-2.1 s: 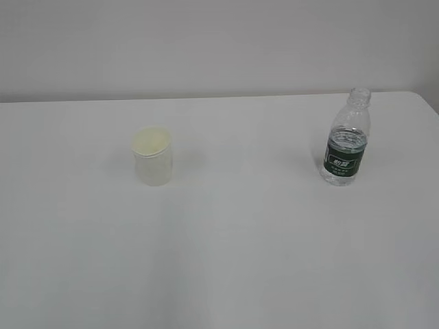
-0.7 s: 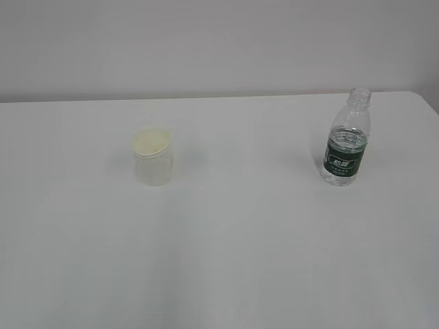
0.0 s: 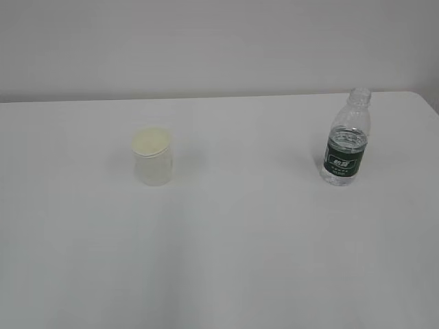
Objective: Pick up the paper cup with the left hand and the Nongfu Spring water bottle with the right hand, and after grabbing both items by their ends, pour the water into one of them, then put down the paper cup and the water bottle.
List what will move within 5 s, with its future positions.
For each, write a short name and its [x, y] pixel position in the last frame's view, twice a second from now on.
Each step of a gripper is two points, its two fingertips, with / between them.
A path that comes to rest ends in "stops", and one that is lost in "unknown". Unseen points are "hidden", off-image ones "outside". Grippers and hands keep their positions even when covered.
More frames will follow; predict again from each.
robot's left gripper: outside outside outside outside outside outside outside/[18, 98] [22, 117]/[55, 121] [50, 159]/[79, 165] [63, 174]/[90, 182] [69, 189]/[96, 197]
robot's right gripper: outside outside outside outside outside [414, 74]/outside [402, 109]/outside [396, 145]/outside [378, 194]/[418, 193] [362, 180]/[400, 179] [341, 167]/[380, 161]

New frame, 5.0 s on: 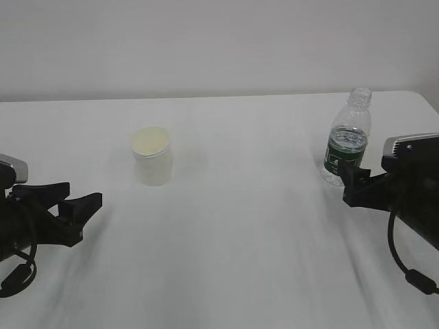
clear water bottle with green label: [346, 140] [347, 140] [348, 139] [349, 138] [350, 137] [351, 135] [347, 133] [348, 126] [361, 120] [378, 125] [385, 135]
robot's left gripper: [69, 190]/[96, 197] [75, 184]/[101, 192] [80, 193]/[105, 202] [80, 193]/[106, 202] [80, 193]/[106, 202] [80, 193]/[106, 202] [80, 193]/[106, 202] [80, 193]/[106, 202] [80, 193]/[105, 202] [85, 195]/[109, 204] [101, 187]/[130, 201]
robot's right gripper: [342, 168]/[382, 162] [331, 167]/[369, 160] [325, 159]/[361, 155] [321, 149]/[356, 149] [320, 146]/[353, 148] [324, 145]/[349, 146] [326, 146]/[346, 146] [320, 144]/[339, 140] [336, 136]/[358, 132] [344, 144]/[367, 136] [348, 155]/[371, 146]

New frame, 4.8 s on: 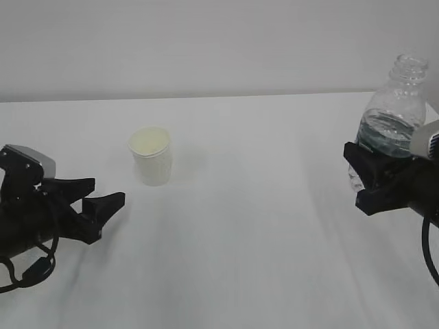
white paper cup: [152, 156] [152, 156] [152, 156] [166, 156] [169, 157] [169, 157] [169, 157] [169, 156] [178, 159] [188, 166] [195, 158]
robot's left gripper: [93, 186]/[118, 196] [108, 179]/[138, 193] [121, 164]/[148, 179] [147, 156]/[173, 173] [156, 155]/[181, 172] [157, 152]/[183, 168] [160, 151]/[186, 165] [163, 153]/[182, 163] [167, 155]/[184, 165] [186, 160]/[201, 173] [196, 153]/[210, 165]
robot's right gripper: [349, 149]/[372, 140] [344, 159]/[367, 148] [344, 159]/[366, 148] [344, 159]/[366, 148] [344, 159]/[366, 148] [345, 158]/[367, 148] [345, 158]/[367, 148] [345, 158]/[367, 148] [345, 158]/[367, 148] [345, 158]/[367, 148] [350, 156]/[373, 146]

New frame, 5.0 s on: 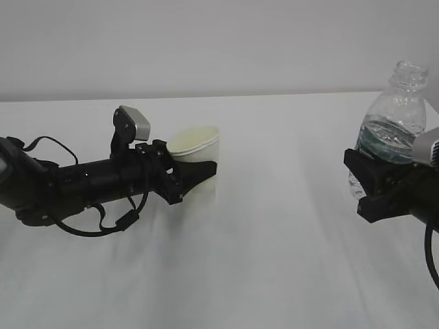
white paper cup: [195, 158] [200, 156] [202, 159] [232, 179] [246, 189] [264, 191] [282, 199] [288, 209] stops
clear water bottle with green label: [388, 136] [397, 132] [398, 133] [403, 131] [405, 130] [405, 132] [403, 138] [398, 146] [394, 151] [391, 154] [388, 156]
robot's left gripper: [196, 153]/[210, 165] [202, 152]/[214, 165] [203, 153]/[215, 166] [236, 172]/[247, 188] [246, 178]/[258, 196] [264, 174]/[272, 196] [287, 192]/[294, 217] [289, 200]/[295, 226] [291, 199]/[297, 225] stops
robot's right gripper: [350, 156]/[373, 146] [358, 152]/[381, 145] [358, 153]/[382, 145] [362, 152]/[385, 144] [366, 150]/[390, 144] [366, 151]/[390, 143] [369, 156]/[394, 145] [370, 162]/[393, 146] [371, 162]/[392, 142] [373, 161]/[392, 140] [374, 160]/[391, 137]

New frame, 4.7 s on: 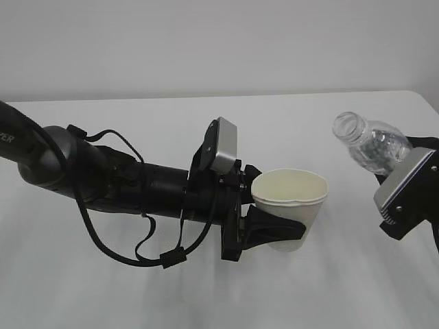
clear water bottle with green label: [390, 155] [388, 157] [386, 159] [382, 165] [374, 177] [371, 173] [370, 164] [368, 161] [366, 159] [364, 156] [362, 151]
robot's right gripper: [373, 161]/[391, 139] [374, 159]/[391, 136] [375, 159]/[390, 136] [369, 176]/[380, 152] [365, 179]/[375, 156] [363, 170]/[374, 147] [364, 168]/[374, 144] [362, 156]/[372, 133] [363, 154]/[371, 131] [362, 153]/[369, 129] [360, 147]/[367, 124]

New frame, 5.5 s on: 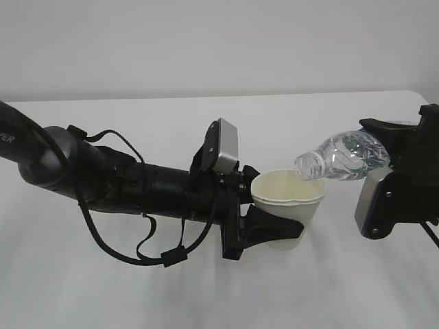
clear water bottle with green label: [362, 152] [361, 153] [361, 154] [360, 152] [359, 145] stops
robot's right gripper: [360, 147]/[367, 124] [360, 147]/[367, 124] [361, 147]/[366, 124] [361, 146]/[366, 123] [359, 139]/[365, 116] stops

